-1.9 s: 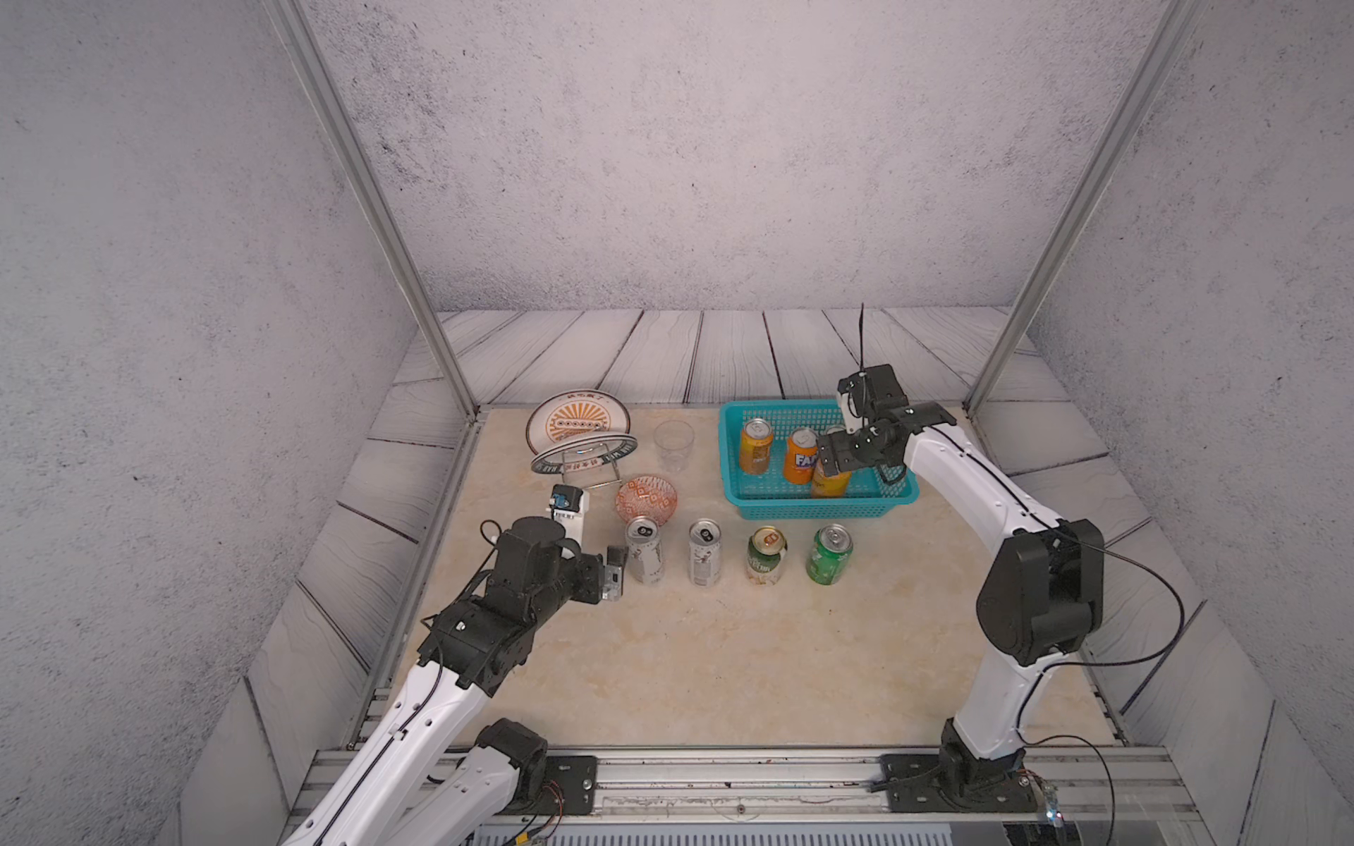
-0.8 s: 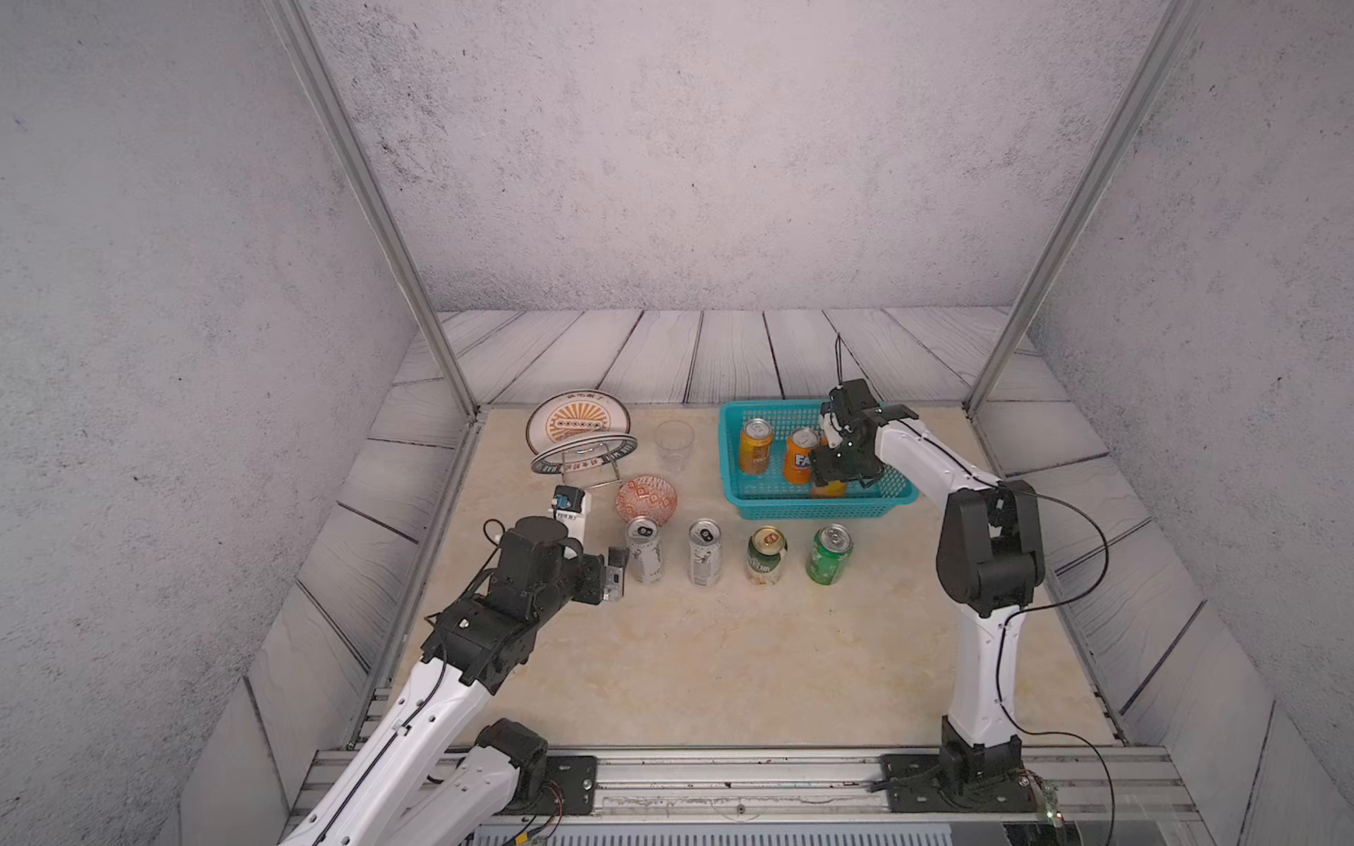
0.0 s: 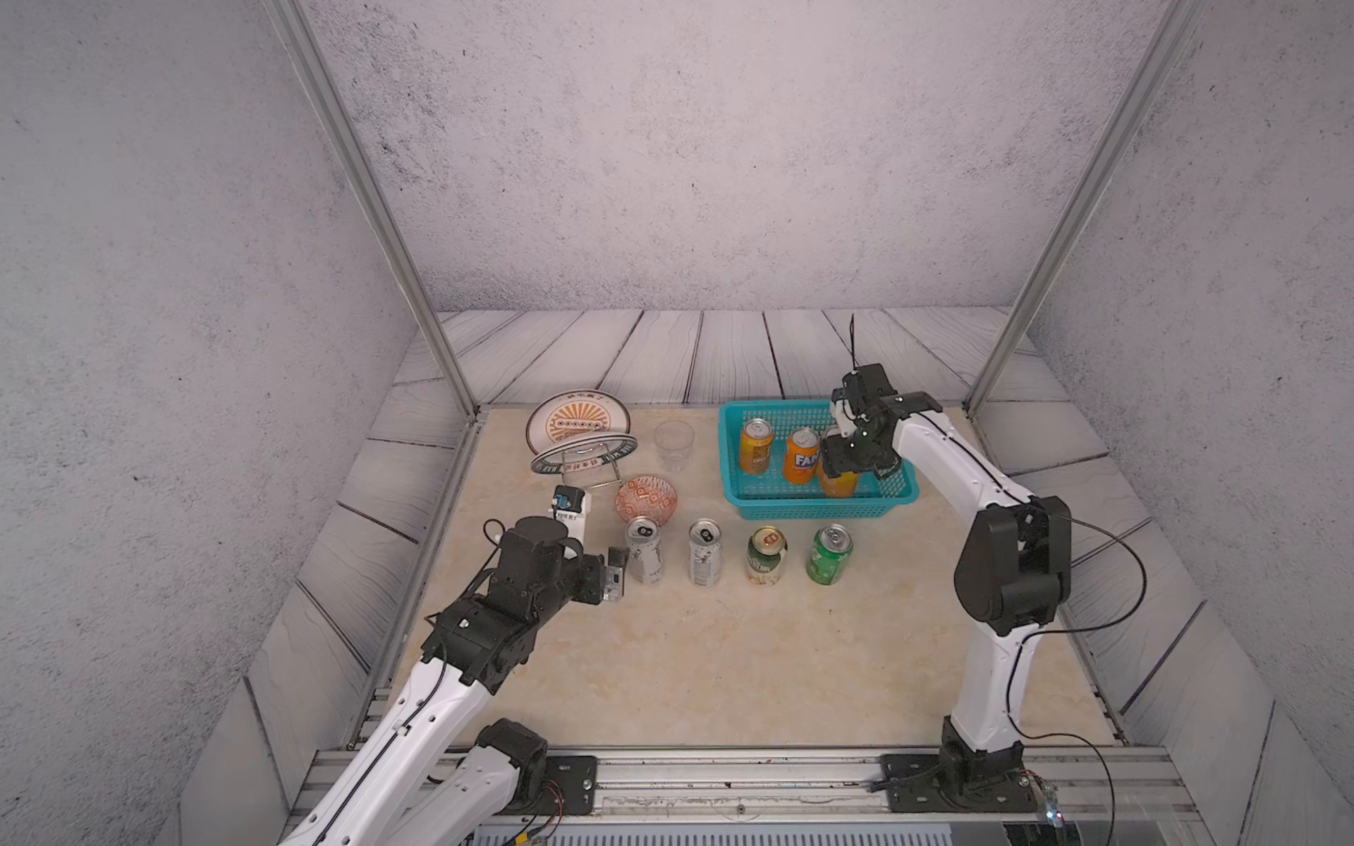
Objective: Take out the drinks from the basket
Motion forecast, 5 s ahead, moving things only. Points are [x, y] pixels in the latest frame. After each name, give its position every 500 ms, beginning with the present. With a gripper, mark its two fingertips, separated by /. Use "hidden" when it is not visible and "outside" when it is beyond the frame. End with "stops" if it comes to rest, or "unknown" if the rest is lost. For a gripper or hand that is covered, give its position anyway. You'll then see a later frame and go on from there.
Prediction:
yellow-orange soda can: [840, 470] [869, 470] [884, 504] [888, 532] [883, 540] stops
robot's right gripper: [826, 467]/[861, 462] [855, 449]/[895, 443] [879, 510]/[922, 504] [875, 530]/[917, 525] [867, 537]/[907, 533] [866, 548]/[905, 546] [864, 546]/[902, 545] [862, 545]/[903, 544] [862, 542]/[910, 541] [873, 530]/[931, 529] [888, 524]/[951, 524]

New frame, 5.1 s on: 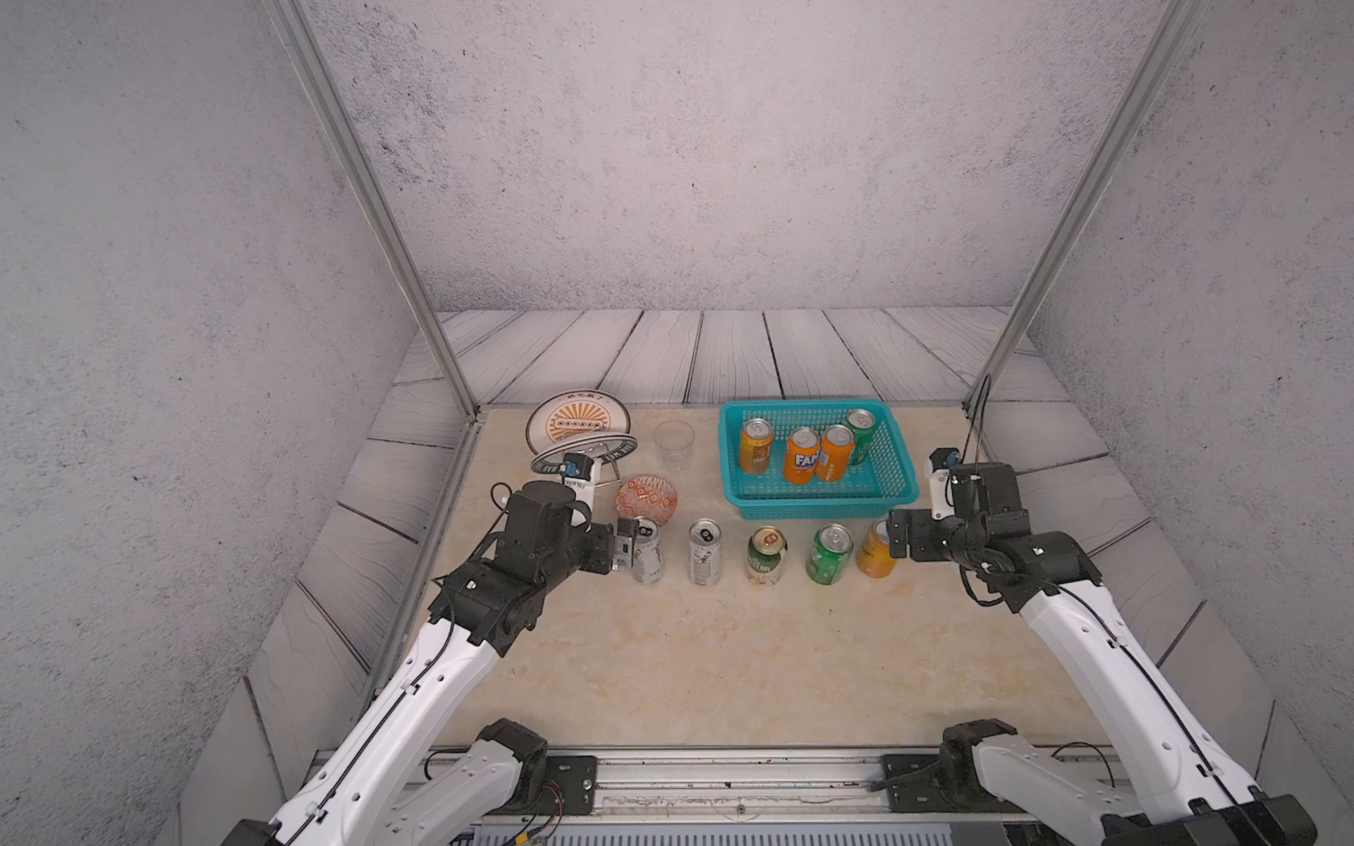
yellow-orange soda can: [755, 444] [755, 444] [755, 444] [755, 444] [755, 444] [755, 444] [755, 445] [755, 450] [751, 444] [737, 438] [714, 487]
robot's left gripper: [580, 516]/[637, 525] [629, 467]/[684, 481] [701, 428]/[749, 448] [742, 409]/[783, 432] [745, 422]/[784, 444] [749, 428]/[784, 448] [750, 429]/[779, 448] [752, 435]/[779, 452] [748, 410]/[777, 429] [724, 411]/[757, 433] [671, 426]/[713, 450]

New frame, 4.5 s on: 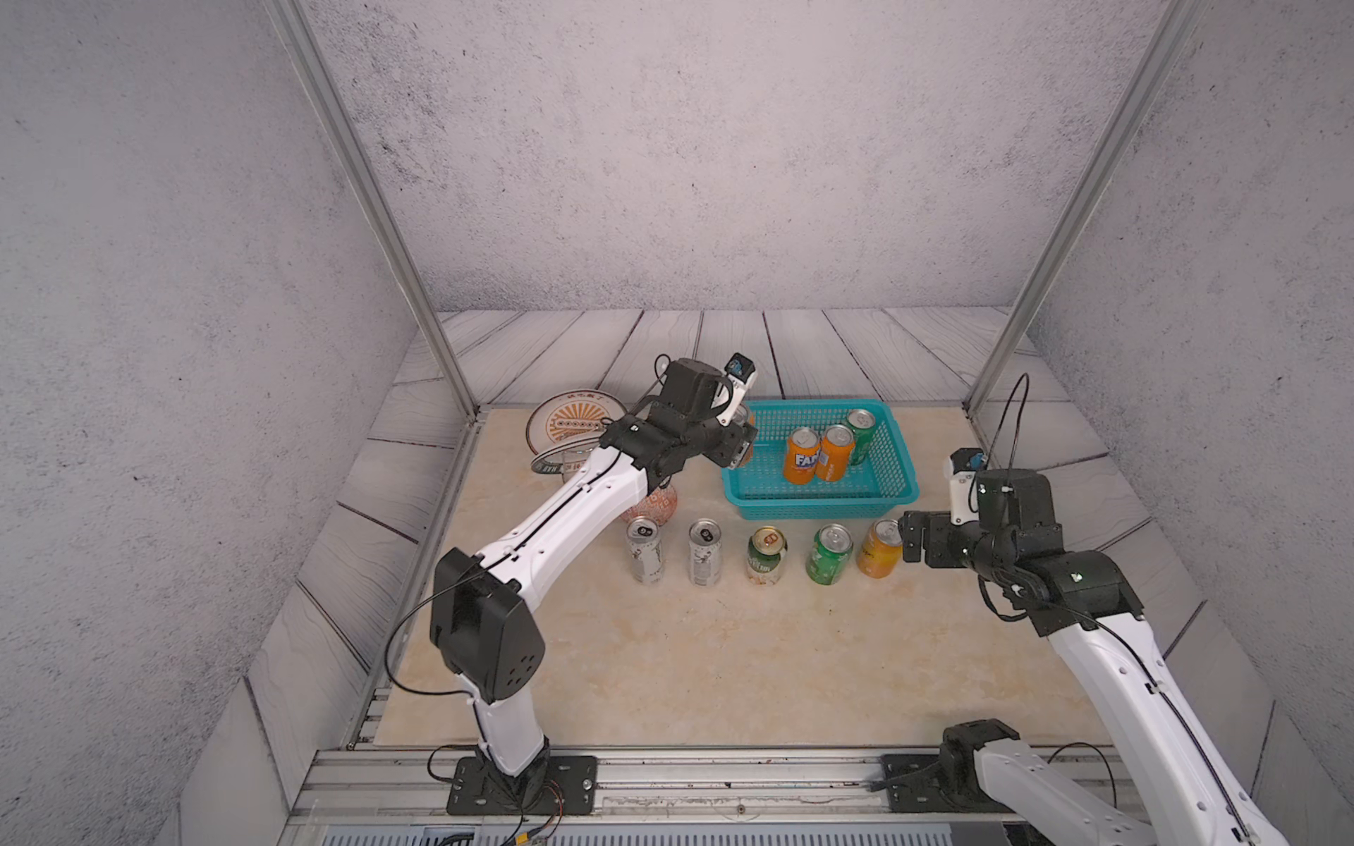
yellow-orange soda can: [736, 438] [712, 491] [689, 544] [677, 588] [674, 615] hidden hidden hidden [671, 620] stops
robot's left gripper: [721, 411]/[755, 433] [669, 432]/[710, 456] [655, 515]/[695, 543] [651, 571]/[688, 596] [659, 591]/[695, 614] [661, 599]/[696, 621] [656, 594]/[698, 619] [648, 563]/[699, 594] [690, 486]/[740, 522] [745, 441]/[784, 474] [774, 430]/[809, 460]

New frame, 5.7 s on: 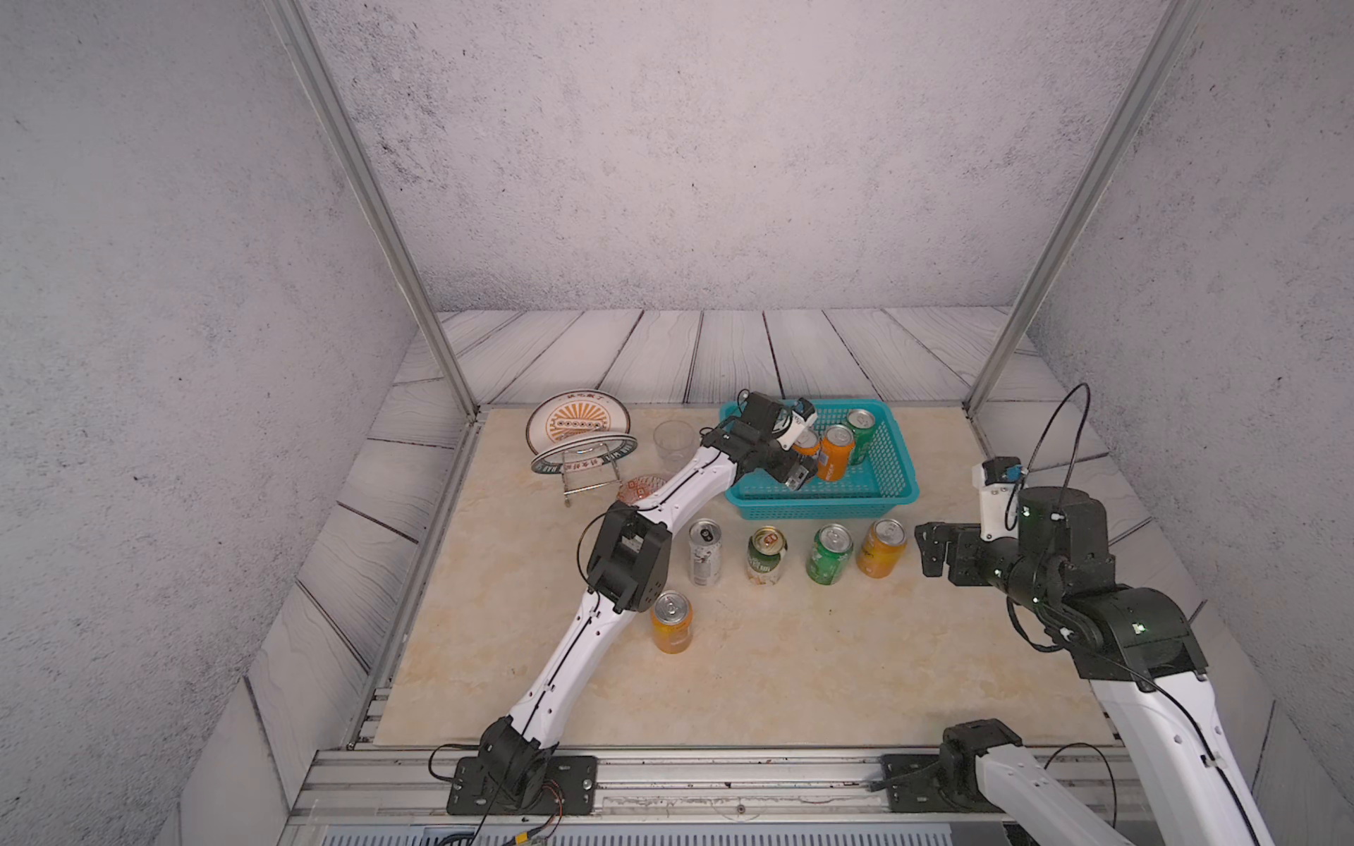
orange Fanta can with blue logo: [802, 455] [800, 458] [799, 461] [796, 465] [791, 475] [785, 484] [762, 527] [766, 594] [757, 613] stops
robot's left gripper: [786, 444]/[819, 470] [797, 437]/[825, 460] [801, 437]/[824, 456] [798, 438]/[821, 459] [811, 408]/[835, 438] [779, 456]/[804, 491] [756, 494]/[781, 534] [763, 559]/[783, 604] [755, 582]/[775, 624] [753, 588]/[776, 625] [750, 593]/[774, 627]

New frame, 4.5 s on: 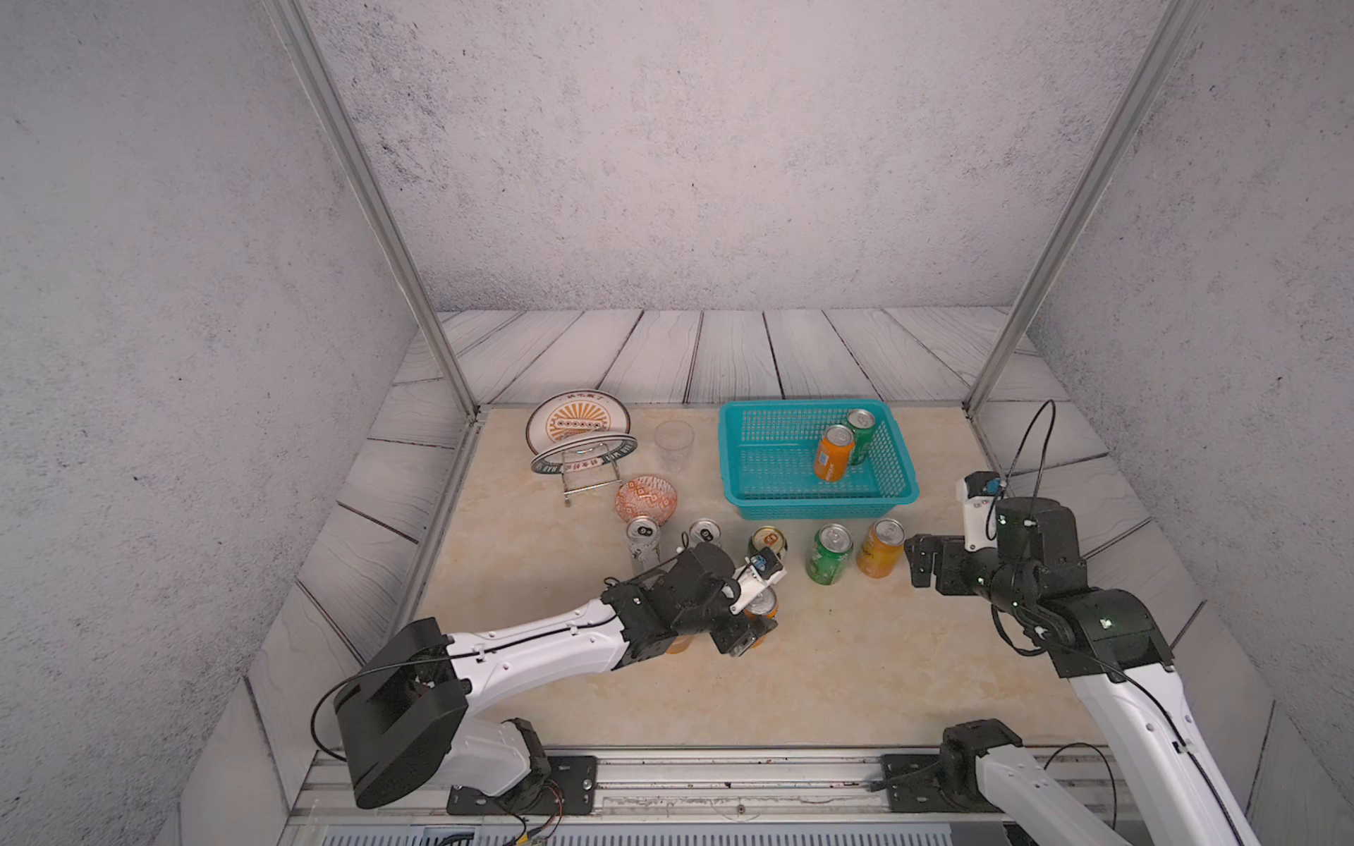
robot's left gripper: [753, 588]/[776, 625] [750, 593]/[774, 627] [749, 593]/[773, 628] [748, 590]/[773, 628] [744, 576]/[774, 620] [725, 540]/[766, 590] [649, 499]/[702, 530] [573, 504]/[636, 522] [559, 520]/[622, 536] stops
robot's right gripper: [908, 544]/[973, 547] [907, 544]/[973, 547] [905, 546]/[970, 548] [905, 546]/[970, 548] [905, 546]/[971, 548] [906, 545]/[971, 547] [896, 539]/[960, 542] [862, 482]/[919, 483] [837, 447]/[889, 447] [821, 442]/[868, 443] [816, 448]/[855, 450]

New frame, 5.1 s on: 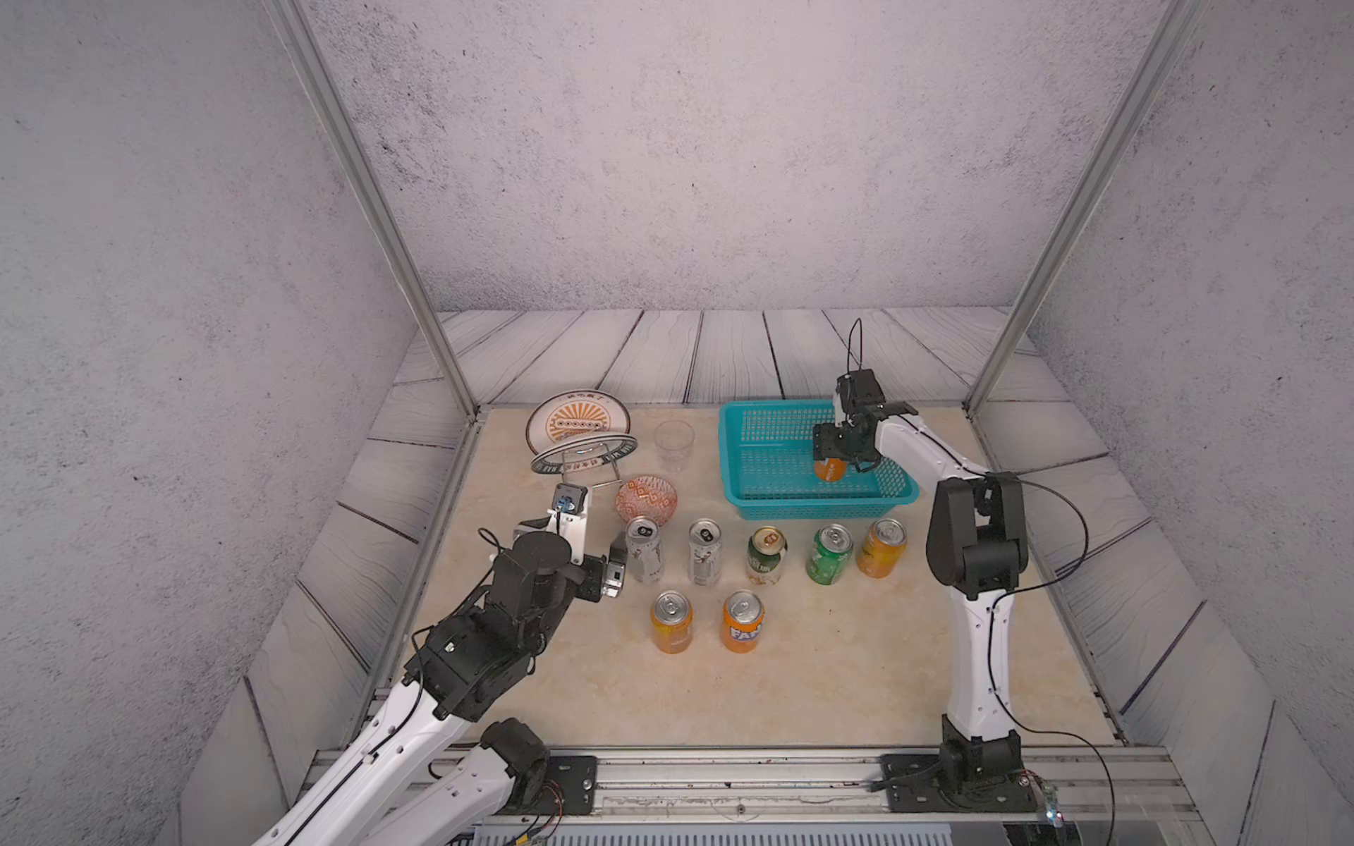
bright orange soda can: [834, 453] [834, 455] [829, 465] [833, 460] [836, 472] [839, 515] [843, 574] [834, 594] [824, 613] stops
robot's right gripper: [816, 448]/[852, 450] [817, 451]/[850, 452] [812, 464]/[846, 462] [813, 456]/[848, 453] [817, 460]/[855, 454] [832, 507]/[874, 497] [832, 570]/[872, 559] [815, 594]/[853, 583] [807, 613]/[844, 602] [800, 618]/[836, 607] [796, 615]/[832, 603]

